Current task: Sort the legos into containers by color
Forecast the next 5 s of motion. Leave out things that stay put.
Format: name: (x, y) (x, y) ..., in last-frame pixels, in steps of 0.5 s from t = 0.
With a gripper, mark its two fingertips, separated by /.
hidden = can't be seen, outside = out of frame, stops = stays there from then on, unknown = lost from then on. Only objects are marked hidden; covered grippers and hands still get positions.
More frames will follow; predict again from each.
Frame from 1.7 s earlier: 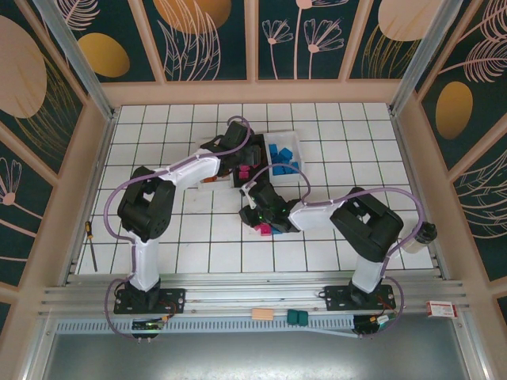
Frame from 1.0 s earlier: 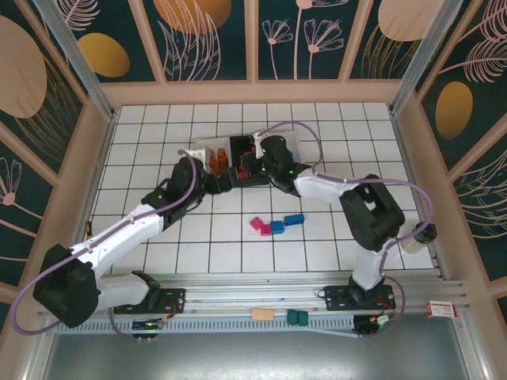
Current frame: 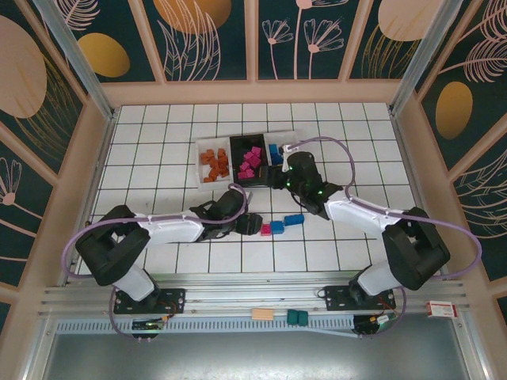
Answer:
robot's left gripper: (240, 217)/(258, 222) (231, 216)/(245, 219) (235, 214)/(254, 219) (237, 220)/(246, 223) (250, 176)/(257, 177) (247, 161)/(256, 162) (229, 142)/(256, 141) (212, 177)/(238, 176) (210, 181)/(236, 180) (209, 181)/(235, 180) (206, 182)/(233, 180)
robot's right gripper: (264, 169)/(278, 168) (271, 163)/(286, 162) (273, 166)/(287, 165) (276, 165)/(290, 164) (280, 170)/(294, 170) (285, 183)/(299, 182) (253, 212)/(267, 206) (250, 227)/(263, 220) (254, 233)/(268, 224) (259, 232)/(271, 223) (258, 217)/(266, 212)

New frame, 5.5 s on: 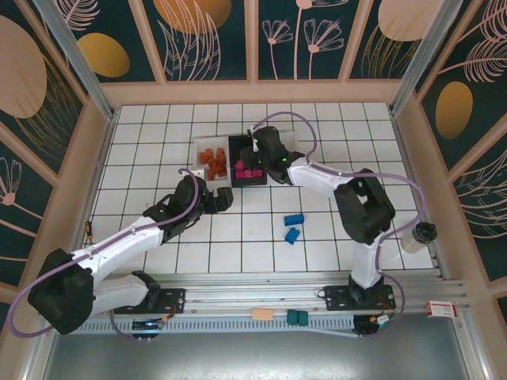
short blue lego brick: (292, 235) (292, 235) (292, 235) (292, 235) (292, 235) (292, 235) (292, 235) hidden hidden (287, 154) hidden
long blue lego brick: (294, 219) (294, 219) hidden hidden hidden hidden (280, 147) stops
robot's left gripper: (201, 194)/(227, 192) (204, 198)/(230, 196) (209, 203)/(233, 201) (209, 204)/(234, 202) (210, 204)/(234, 203) (226, 206)/(250, 208) (281, 216)/(300, 227) (284, 230)/(295, 239) (282, 210)/(287, 213) (278, 148)/(284, 149) (253, 140)/(280, 143)
robot's right gripper: (246, 154)/(255, 151) (259, 169)/(276, 167) (283, 215)/(306, 216) (284, 218)/(304, 218) (275, 168)/(292, 169) (270, 145)/(293, 147) (307, 165)/(332, 171) (315, 168)/(338, 175) stops

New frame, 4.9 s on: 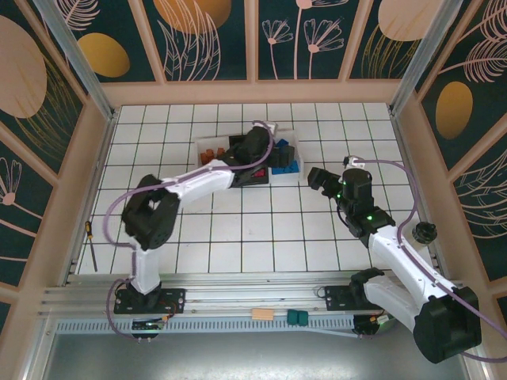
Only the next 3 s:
robot's left gripper: (263, 146)/(288, 150) (189, 138)/(221, 137) (134, 158)/(164, 151) (132, 165)/(161, 159) (132, 174)/(160, 168) (129, 178)/(157, 170) (129, 178)/(157, 170)
robot's right gripper: (315, 171)/(340, 179) (317, 167)/(342, 175) (324, 155)/(350, 165) (329, 154)/(354, 163) (329, 161)/(354, 168) (353, 156)/(380, 165) (346, 177)/(372, 183)

